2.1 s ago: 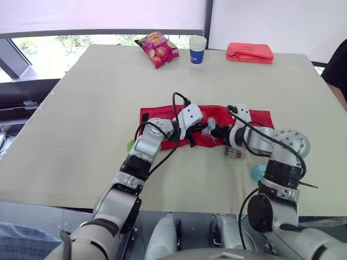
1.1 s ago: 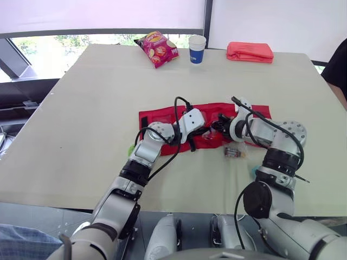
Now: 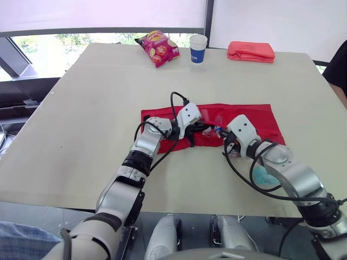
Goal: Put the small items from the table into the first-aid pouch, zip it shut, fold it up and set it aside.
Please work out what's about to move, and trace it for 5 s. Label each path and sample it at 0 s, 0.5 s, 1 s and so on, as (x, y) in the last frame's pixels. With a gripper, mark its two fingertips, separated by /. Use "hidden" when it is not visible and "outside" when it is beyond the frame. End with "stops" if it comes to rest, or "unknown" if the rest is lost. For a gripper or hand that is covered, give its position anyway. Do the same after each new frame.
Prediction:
blue and white wrapped roll: (218, 126) (217, 126) (213, 121) (210, 118) (209, 116) stops
right gripper: (217, 132)/(220, 128) (219, 134)/(221, 131) (211, 129)/(214, 126) (210, 128)/(213, 126) (217, 134)/(222, 127) (235, 155)/(242, 132) (262, 164)/(274, 140) (281, 167)/(297, 145) (264, 165)/(276, 141) (242, 160)/(248, 140) (237, 157)/(239, 144)

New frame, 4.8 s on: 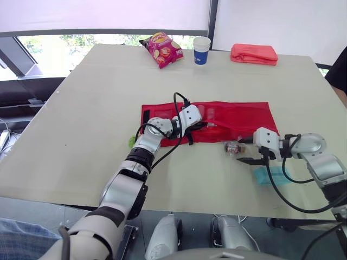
red first-aid pouch: (209, 122) (210, 122) (213, 123) (216, 126) stops
blue and white wrapped roll: (210, 115) (211, 115) (214, 116) stops
brown roll in clear wrapper: (235, 147) (235, 148) (227, 142) (225, 136) (226, 131) (228, 130) stops
left gripper: (208, 122)/(208, 124) (208, 122)/(208, 124) (211, 124)/(211, 126) (215, 126)/(215, 128) (219, 129)/(219, 130) (219, 130)/(219, 132) (218, 128)/(218, 129) (217, 129)/(217, 130) stops
right gripper: (236, 159)/(237, 141) (239, 155)/(241, 148) (227, 148)/(232, 143) (222, 139)/(227, 134) (222, 133)/(227, 128) (223, 131)/(231, 127) (223, 135)/(234, 127) (227, 137)/(232, 133) (223, 133)/(227, 130) (225, 133)/(229, 130) (230, 138)/(234, 135)

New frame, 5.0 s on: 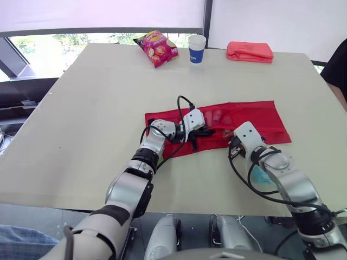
red first-aid pouch: (217, 127) (215, 126) (213, 126) (212, 127) (212, 128) (213, 128) (213, 128) (214, 128) (213, 128) (195, 126) (173, 125)
blue and white wrapped roll: (217, 117) (215, 116) (213, 116) (211, 117) (210, 117) (210, 118) (211, 118) (211, 117) (211, 117) (195, 115) (175, 115)
brown roll in clear wrapper: (228, 130) (224, 124) (222, 120) (220, 120) (219, 121) (219, 121) (220, 121) (219, 121) hidden hidden hidden
left gripper: (216, 130)/(216, 132) (215, 130)/(215, 132) (209, 129)/(209, 132) (198, 125)/(199, 136) (188, 121)/(188, 140) (182, 122)/(184, 146) (200, 121)/(201, 146) (234, 116)/(235, 140) (246, 129)/(247, 143) (224, 137)/(224, 139) (203, 133)/(203, 140)
right gripper: (230, 138)/(234, 135) (221, 132)/(225, 128) (230, 132)/(234, 129) (246, 142)/(256, 134) (262, 152)/(279, 139) (280, 168)/(300, 150) (290, 179)/(309, 159) (283, 173)/(304, 154) (281, 169)/(303, 149) (277, 169)/(299, 148) (270, 171)/(290, 149)

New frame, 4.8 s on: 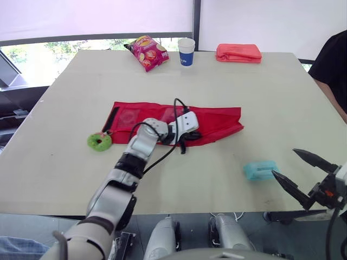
red first-aid pouch: (173, 124) (174, 127) (174, 129) (173, 127) (172, 123) (175, 124) (178, 124) (180, 124) (183, 124) (186, 126) (190, 129)
blue and white wrapped roll: (175, 114) (175, 116) (175, 118) (174, 116) (173, 113) (175, 113) (178, 114) (180, 114) (181, 115) (184, 116) (189, 118)
teal soft packet: (261, 170) (267, 173) (271, 174) (271, 174) (271, 174) (271, 174) (271, 174) (271, 172) (270, 168) (263, 161) (250, 152)
left gripper: (202, 134)/(202, 136) (204, 131)/(204, 145) (207, 127)/(208, 148) (207, 127)/(208, 140) (204, 132)/(204, 134) (207, 130)/(207, 133) (209, 129)/(209, 131) (213, 129)/(213, 131) (217, 129)/(217, 131) (222, 131)/(222, 133) (229, 134)/(229, 136)
right gripper: (272, 170)/(293, 149) (267, 172)/(287, 150) (264, 174)/(284, 151) (265, 174)/(285, 151) (270, 176)/(286, 152) (281, 183)/(290, 158) (293, 191)/(293, 163) (286, 186)/(288, 164) (274, 178)/(281, 164) (262, 169)/(270, 158) (249, 159)/(257, 149)

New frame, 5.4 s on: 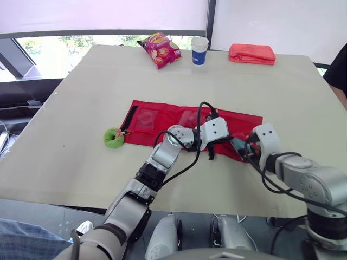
red first-aid pouch: (194, 132) (206, 136) (218, 140) (223, 144) (206, 139) (206, 139) (205, 138) (205, 139) (205, 138) (212, 140) (227, 142)
blue and white wrapped roll: (192, 119) (202, 124) (212, 130) (215, 133) (205, 126) (205, 126) (205, 126) (204, 126) (204, 127) (211, 129) (223, 132)
brown roll in clear wrapper: hidden hidden hidden hidden hidden hidden hidden hidden (213, 129) (220, 132) (232, 134)
teal soft packet: (240, 145) (250, 141) (259, 137) (263, 138) (248, 135) (249, 134) (249, 133) (251, 135) (250, 135) (259, 136) (273, 137)
left gripper: (234, 136)/(234, 138) (243, 139)/(243, 142) (253, 143)/(253, 145) (257, 145)/(257, 147) (246, 135)/(246, 137) (245, 134)/(245, 136) (245, 133)/(245, 135) (245, 140)/(245, 153) (221, 132)/(223, 158) (193, 123)/(198, 149) (187, 122)/(193, 149)
right gripper: (239, 151)/(247, 141) (246, 148)/(255, 141) (254, 145)/(263, 141) (260, 147)/(268, 142) (239, 146)/(252, 135) (241, 150)/(255, 139) (246, 157)/(260, 147) (282, 153)/(296, 149) (274, 152)/(286, 149) (276, 150)/(279, 148) (291, 153)/(294, 151)

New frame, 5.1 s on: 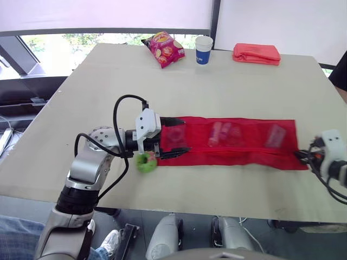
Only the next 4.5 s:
red first-aid pouch: (230, 142) (258, 148) (280, 153) (281, 153) (283, 153) (285, 156) (284, 156) (277, 152) (269, 148) (269, 147)
blue and white wrapped roll: (225, 132) (255, 137) (279, 141) (280, 142) (282, 143) (285, 146) (283, 146) (275, 142) (266, 138) (266, 138)
brown roll in clear wrapper: (235, 135) (265, 140) (290, 144) (291, 145) (293, 146) (296, 148) hidden hidden (275, 140) (277, 140)
teal soft packet: (275, 137) (306, 143) (331, 148) (333, 149) (333, 149) hidden (337, 152) (328, 149) (318, 145) (319, 145)
left gripper: (185, 122)/(191, 149) (184, 123)/(190, 149) (185, 124)/(191, 147) (201, 128)/(204, 139) (215, 131)/(214, 133) (216, 134)/(215, 136) (211, 133)/(211, 135) (205, 128)/(204, 130) (198, 122)/(198, 124) (199, 119)/(198, 121)
right gripper: (294, 153)/(297, 151) outside outside outside (257, 146)/(275, 123) (250, 152)/(268, 129) (242, 165)/(258, 140) (233, 168)/(248, 143) (225, 171)/(237, 147) (202, 170)/(212, 152)

